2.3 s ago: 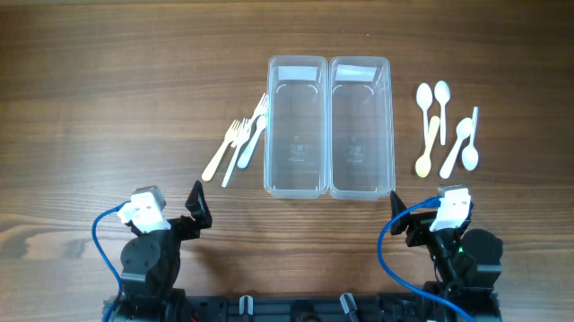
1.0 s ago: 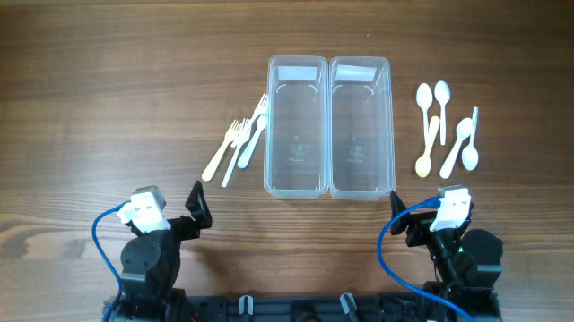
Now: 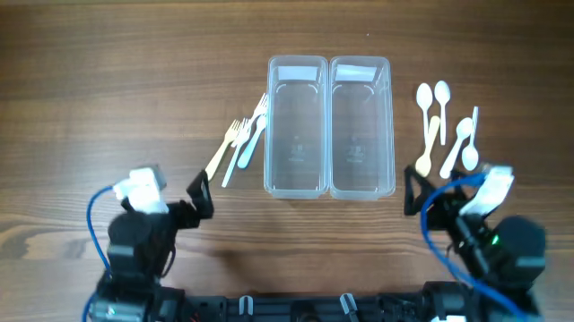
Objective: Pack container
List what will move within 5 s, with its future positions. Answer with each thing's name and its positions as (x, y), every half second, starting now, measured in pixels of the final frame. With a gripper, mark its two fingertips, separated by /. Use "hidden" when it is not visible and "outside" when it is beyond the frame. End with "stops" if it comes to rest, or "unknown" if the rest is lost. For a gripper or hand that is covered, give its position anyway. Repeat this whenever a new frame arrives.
thick-handled white spoon: (457, 146) (457, 146) (457, 146) (457, 146) (457, 146) (467, 130) (433, 118) (366, 127) (363, 140) stops
thin white spoon: (472, 143) (472, 143) (472, 143) (471, 144) (471, 146) (492, 160) (508, 170) (509, 170) hidden (510, 171) (512, 175)
robot's left gripper: (159, 177)/(203, 171) (158, 148)/(205, 141) (163, 153)/(209, 147) stops
robot's right gripper: (409, 166)/(451, 168) (426, 115)/(471, 130) (452, 126)/(481, 144) (449, 138)/(469, 153) (448, 152)/(457, 160) (454, 156)/(457, 159) (418, 117)/(422, 118) (346, 135)/(371, 135) (482, 107)/(508, 133) (509, 168)/(523, 197) (508, 166)/(519, 191)

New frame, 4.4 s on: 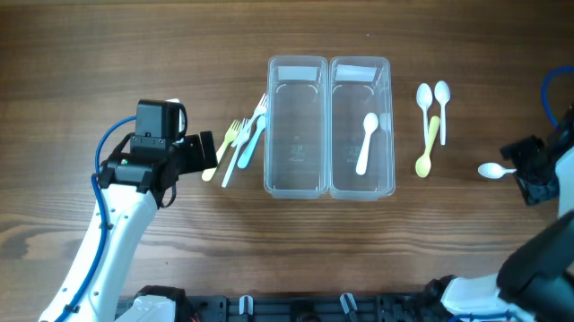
thin white spoon: (509, 170) (511, 174) (513, 178) (500, 169) (438, 112) (385, 108) (348, 131) stops
yellow spoon: (428, 148) (428, 148) (428, 148) (428, 148) (428, 148) (428, 148) (428, 148) (426, 148) (425, 148) (434, 145) (383, 151)
robot's right gripper: (509, 162)/(526, 194) (507, 167)/(519, 193) (503, 171)/(513, 192) (502, 185)/(503, 186) (434, 102)/(434, 102) (355, 114)/(360, 114) (401, 68)/(433, 74) (428, 110)/(452, 116) (422, 138)/(433, 141) (430, 146)/(433, 147) (408, 106)/(410, 106)

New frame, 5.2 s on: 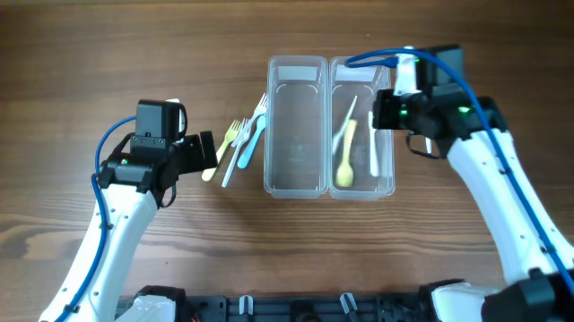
thin white spoon: (426, 115) (426, 115) (427, 115) (428, 116) (423, 117) (396, 118) (368, 119) (352, 120) stops
thin white spoon: hidden hidden hidden hidden (442, 108) hidden hidden hidden (442, 109) (445, 111) (443, 96)
robot's right gripper: (373, 106)/(374, 106) (385, 95)/(387, 95) (431, 109)/(447, 113) (421, 124)/(439, 126) (428, 132)/(429, 133) (415, 86)/(416, 86) (363, 130)/(370, 131) (419, 71)/(450, 77) (445, 114)/(467, 120) (445, 130)/(451, 132) (438, 129)/(439, 129)

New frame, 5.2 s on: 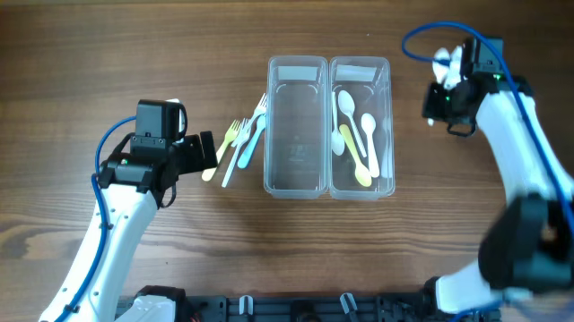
clear plastic container: (297, 127) (297, 127) (297, 127) (297, 127) (298, 127) (304, 128) (311, 130) (317, 131) stops
clear plastic container: (361, 128) (361, 128) (361, 128) (361, 128) (362, 128) (369, 127) (375, 127) (381, 126) stops
thick-handled white spoon: (370, 144) (370, 144) (370, 144) (370, 144) (371, 144) (377, 143) (383, 142) (387, 141) stops
thin white spoon: (337, 127) (337, 127) (336, 128) (336, 128) (337, 128) (343, 129) (350, 130) (355, 131) stops
yellow spoon: (356, 157) (356, 157) (356, 157) (356, 157) (357, 157) (364, 157) (371, 157) (377, 157) stops
thin white spoon: (352, 120) (352, 120) (351, 120) (351, 120) (351, 120) (355, 120) (360, 120) stops
thin white spoon: (438, 81) (382, 116) (345, 142) (345, 142) (346, 142) (353, 143) (360, 143) (366, 143) stops
robot's left gripper: (163, 154)/(208, 147) (163, 154)/(208, 147) (179, 157)/(223, 151) (212, 142)/(225, 139) (238, 132)/(244, 131) (276, 143)/(283, 144) (211, 142)/(241, 143) (223, 123)/(248, 128) (237, 135)/(258, 145) (244, 135)/(254, 142) (243, 145)/(243, 145)
robot's right gripper: (429, 102)/(430, 102) (369, 122)/(371, 122) (348, 126)/(375, 126) (402, 109)/(439, 116) (402, 115)/(439, 121) (404, 118)/(437, 124) (404, 121)/(437, 127) (405, 123)/(436, 129) (407, 127)/(437, 132) (409, 132)/(437, 137) (410, 134)/(436, 139)

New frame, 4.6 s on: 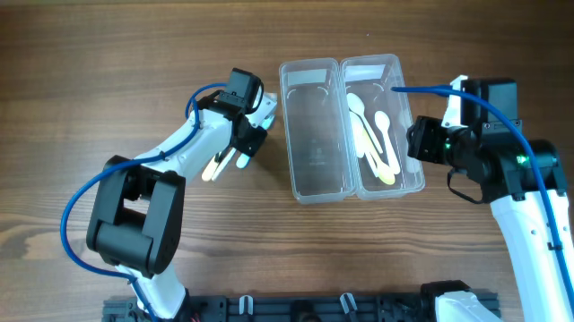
white fork: (255, 120) (254, 107) hidden hidden (318, 157) (318, 157) (318, 157) (318, 157) (318, 157) (318, 157) (316, 161)
yellow fork: (222, 150) (222, 150) hidden hidden hidden (221, 150) (221, 148) (221, 140) (239, 129) (313, 119) (323, 139)
robot's left gripper: (247, 137)/(250, 139) (240, 142)/(240, 142) (290, 129)/(290, 129) (297, 149)/(321, 147) (195, 133)/(236, 137) (194, 142)/(223, 153) (209, 148)/(223, 154) (223, 160)/(223, 160) (238, 123)/(239, 123) (320, 126)/(325, 127) (255, 121)/(283, 127)

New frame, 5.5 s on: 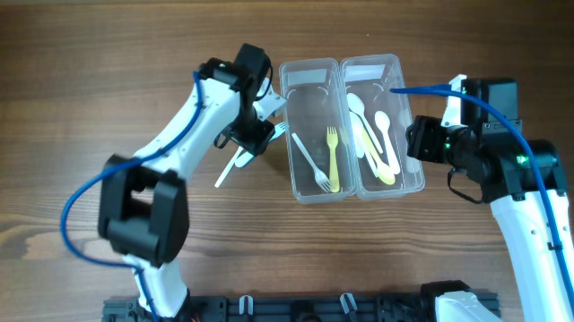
clear plastic container: (317, 131) (319, 129) (326, 128) (326, 127) (335, 129) stops
clear plastic container: (381, 126) (383, 126) (390, 127) (399, 128) stops
thick-handled white spoon: (387, 141) (389, 141) (396, 142) (404, 144) stops
thin white spoon: (355, 131) (357, 131) (363, 131) (372, 131) stops
yellow spoon: (377, 157) (378, 157) (384, 157) (392, 159) stops
thin white spoon: (363, 120) (366, 119) (372, 120) (381, 121) stops
thin white spoon: (366, 143) (367, 143) (372, 144) (380, 145) stops
white fork: (314, 165) (315, 164) (320, 163) (326, 163) (320, 165) stops
yellow fork: (334, 159) (335, 157) (340, 157) (346, 157) stops
light blue fork: (261, 145) (261, 145) (261, 145) (261, 145) (261, 145) (261, 146) (262, 147) (262, 148) (263, 149) (272, 157) (280, 163)
robot's left gripper: (247, 139)/(263, 150) (251, 138)/(265, 150) (264, 138)/(275, 149) (262, 144)/(274, 155) (242, 140)/(257, 150) (249, 137)/(267, 151) (255, 148)/(271, 161) (256, 148)/(267, 157) (258, 154)/(258, 154) (250, 163)/(256, 168) (261, 154)/(270, 158)

